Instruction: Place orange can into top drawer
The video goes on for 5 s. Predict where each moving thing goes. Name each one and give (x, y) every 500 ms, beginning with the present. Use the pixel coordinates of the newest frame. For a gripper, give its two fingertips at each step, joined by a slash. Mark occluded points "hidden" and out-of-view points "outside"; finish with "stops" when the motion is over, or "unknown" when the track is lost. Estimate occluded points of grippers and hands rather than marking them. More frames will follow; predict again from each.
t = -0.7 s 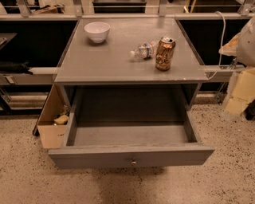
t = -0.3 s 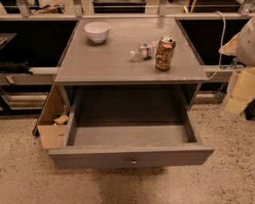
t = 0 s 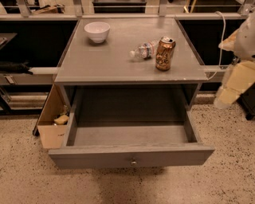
orange can: (165, 54) (165, 54) (165, 54) (165, 54) (165, 54) (165, 54) (165, 54) (165, 54) (164, 51) (163, 50) (162, 58)
robot gripper: (219, 106)/(219, 46) (202, 82)/(211, 37) (184, 66)/(201, 30) (180, 65)/(198, 31) (173, 63)/(192, 34) (164, 61)/(185, 36) (158, 60)/(178, 37) (157, 55)/(169, 42) (157, 50)/(166, 39) (156, 50)/(164, 38) (156, 59)/(164, 45)

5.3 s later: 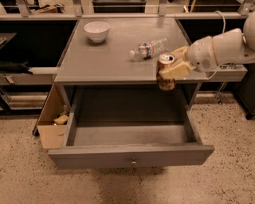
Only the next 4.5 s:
orange can: (166, 72) (165, 93) (164, 105) (161, 109) (154, 117) (151, 121) (149, 124) (148, 127) (151, 128) (152, 129)
robot gripper: (160, 74)/(165, 59) (158, 97)/(162, 81) (157, 110)/(159, 94) (154, 114)/(156, 99) (147, 121)/(149, 108) (144, 125)/(146, 112) (142, 129)/(143, 116) (140, 132)/(141, 119) (141, 134)/(143, 122) (142, 137)/(143, 124)

